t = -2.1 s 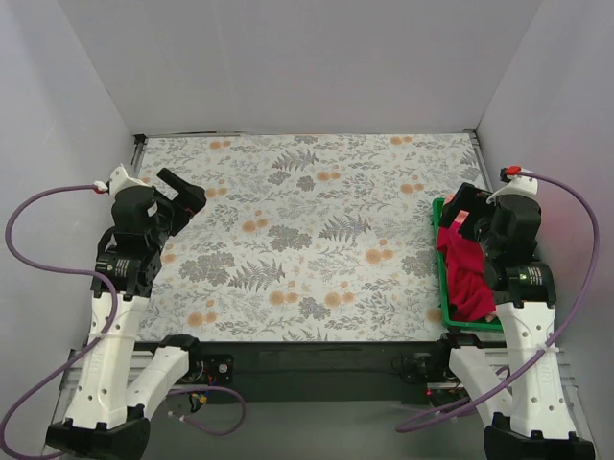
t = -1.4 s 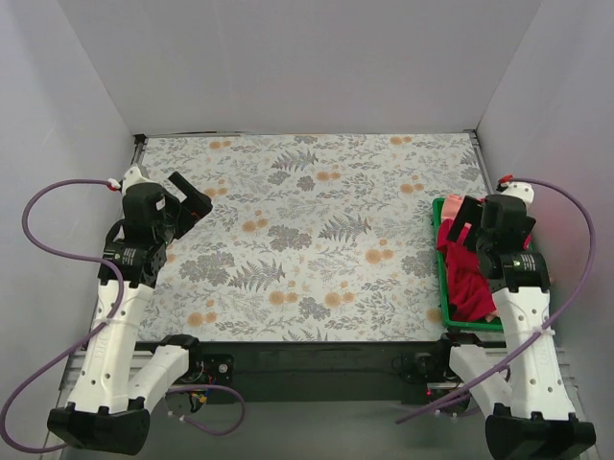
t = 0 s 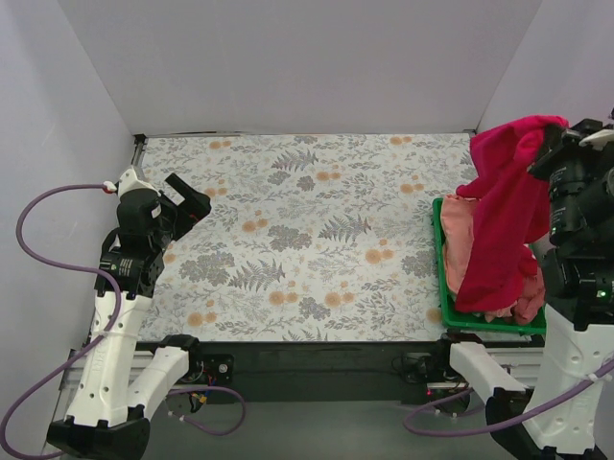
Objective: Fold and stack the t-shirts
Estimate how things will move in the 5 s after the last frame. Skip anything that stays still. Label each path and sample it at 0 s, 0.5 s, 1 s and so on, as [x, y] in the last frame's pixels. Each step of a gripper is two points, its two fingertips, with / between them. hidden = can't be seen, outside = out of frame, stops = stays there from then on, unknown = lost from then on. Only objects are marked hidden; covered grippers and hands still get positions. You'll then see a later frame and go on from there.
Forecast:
red t-shirt: [506, 206] [420, 133] [313, 161] [329, 226] [329, 226] [329, 226] [327, 227] [322, 228] [320, 228] [320, 229] [314, 209]
robot's left gripper: [179, 219]/[207, 196] [170, 218]/[198, 193] [170, 221]/[198, 195] [220, 263]/[241, 238] [252, 263]/[267, 249] [270, 252]/[271, 251] [245, 249]/[246, 248] [237, 259]/[238, 257] [237, 258]/[238, 257] [234, 256]/[235, 255] [218, 199]/[219, 198]
robot's right gripper: [552, 122]/[552, 122] [447, 24]/[447, 24] [364, 103]/[364, 103] [399, 210]/[430, 214] [376, 239]/[406, 236] [373, 254]/[402, 250] [336, 262]/[362, 252] [317, 222]/[341, 217] [343, 220]/[347, 219] [362, 215]/[362, 215] [413, 177]/[413, 177]

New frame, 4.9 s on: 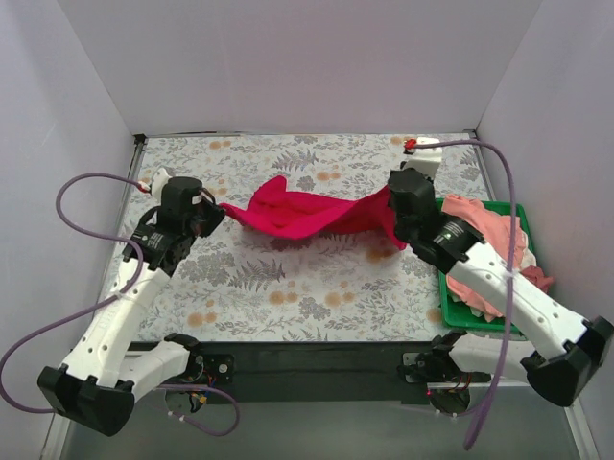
red t-shirt: [317, 213] [298, 187] [332, 217] [303, 252] [309, 268] stops
robot's left gripper: [222, 210]/[223, 208] [151, 130]/[152, 129] [100, 103]/[100, 102] [184, 168]/[196, 154] [193, 198]/[215, 176] [204, 222]/[226, 200] [204, 236]/[225, 215] stops
robot's right gripper: [405, 180]/[405, 180] [479, 128]/[479, 128] [540, 68]/[540, 68] [389, 127]/[390, 127] [348, 171]/[377, 164] [354, 207]/[381, 204] [353, 185]/[379, 185] [366, 165]/[392, 164] [369, 196]/[385, 194] [379, 193]/[383, 193] [380, 181]/[380, 181]

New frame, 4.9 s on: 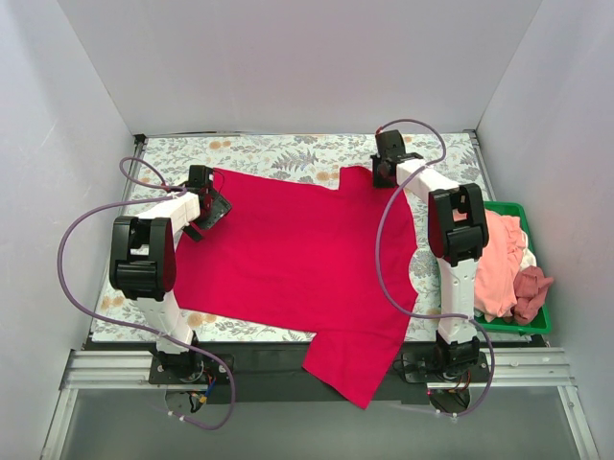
red t-shirt: [305, 265] [305, 265] [305, 264] [310, 257] [317, 233] [318, 226] stops
robot's left gripper: [202, 237]/[223, 215] [202, 237]/[223, 215] [203, 225]/[225, 203] [212, 222]/[233, 202] [217, 202]/[238, 182] [212, 205]/[233, 184] [197, 274]/[212, 243] [195, 289]/[206, 266] [200, 279]/[201, 277] stops
robot's right gripper: [380, 186]/[380, 186] [373, 160]/[395, 161] [373, 201]/[401, 203] [370, 216]/[398, 217] [372, 176]/[398, 176] [374, 170]/[401, 169] [386, 215]/[415, 219] [383, 230]/[410, 234] [384, 240]/[412, 243] [375, 272]/[401, 272] [375, 312]/[398, 313]

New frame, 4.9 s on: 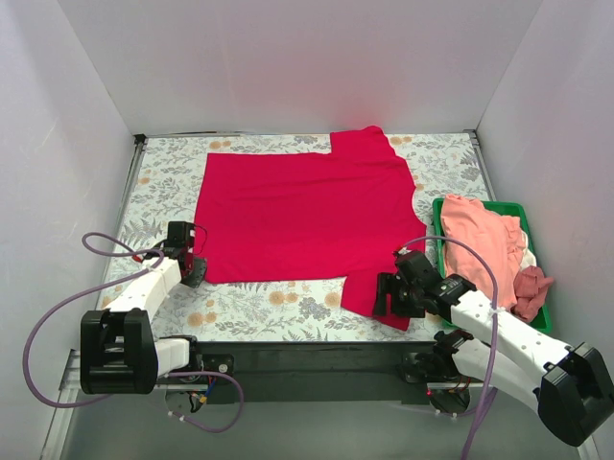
red t-shirt: [319, 221] [318, 222] [317, 223] [314, 230] [311, 226] [309, 215] [308, 208] stops
robot's left gripper: [201, 278]/[201, 276] [198, 280]/[199, 279] [196, 281]/[197, 279] [191, 289]/[191, 287] [194, 278]/[194, 276] [196, 253]/[196, 251] [196, 240]/[197, 238] [187, 238]/[187, 236] [190, 238]/[191, 234] [184, 229]/[192, 200] [216, 255]/[232, 228]
robot's right gripper: [373, 312]/[398, 313] [379, 312]/[397, 313] [386, 314]/[386, 314] [379, 330]/[379, 330] [383, 296]/[383, 296] [384, 236]/[384, 236] [382, 210]/[382, 210] [381, 203]/[381, 203] [381, 195]/[381, 195] [366, 195]/[395, 193] [343, 226]/[368, 223]

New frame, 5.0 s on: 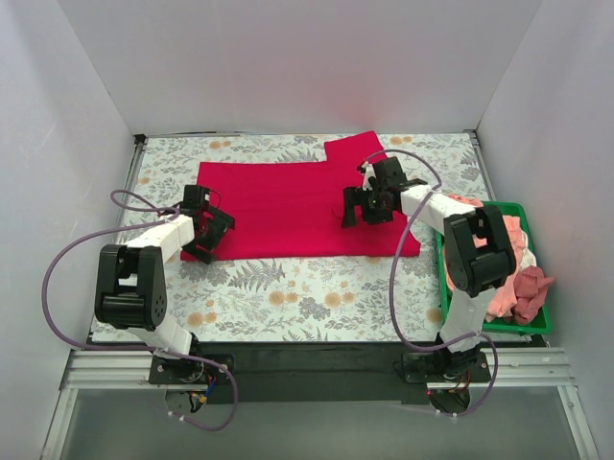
red t-shirt: [306, 205] [306, 205] [307, 209] [308, 213] [308, 232] [308, 238] stops
robot's left gripper: [216, 256]/[232, 229] [216, 256]/[232, 229] [215, 256]/[231, 229] [216, 259]/[232, 232] [208, 295]/[222, 265] [196, 229]/[212, 198] [194, 202]/[210, 181] [191, 199]/[202, 186] [195, 200]/[201, 194] [205, 199]/[206, 198] [208, 201]/[209, 200]
robot's right gripper: [343, 225]/[367, 222] [332, 187]/[357, 185] [350, 195]/[377, 194] [364, 243]/[391, 244] [375, 280]/[404, 282] [382, 223]/[413, 226] [380, 230]/[411, 232] [378, 234]/[408, 236] [377, 235]/[408, 236] [379, 228]/[410, 230] [366, 158]/[395, 160]

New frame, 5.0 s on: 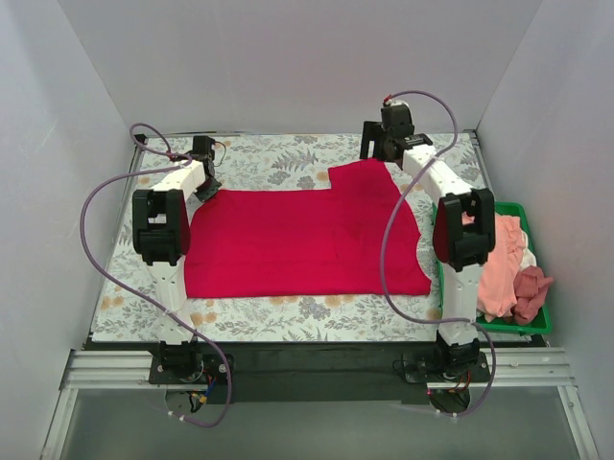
red t-shirt: [308, 238] [308, 238] [308, 238] [308, 238] [308, 239] [304, 245] [304, 253] [304, 257] stops
robot's left gripper: [208, 200]/[209, 200] [208, 200]/[209, 199] [208, 201]/[209, 200] [208, 201]/[209, 201] [207, 199]/[209, 198] [203, 210]/[204, 209] [194, 215]/[195, 214] [187, 217]/[188, 216] [189, 224]/[190, 223] [175, 251]/[188, 229] [194, 236]/[210, 213]
robot's right gripper: [366, 155]/[394, 157] [364, 154]/[390, 155] [372, 157]/[386, 156] [374, 158]/[374, 158] [375, 165]/[375, 165] [390, 188]/[390, 188] [406, 201]/[406, 201] [414, 219]/[414, 219] [414, 245]/[414, 245] [406, 269]/[425, 270] [381, 256]/[410, 257]

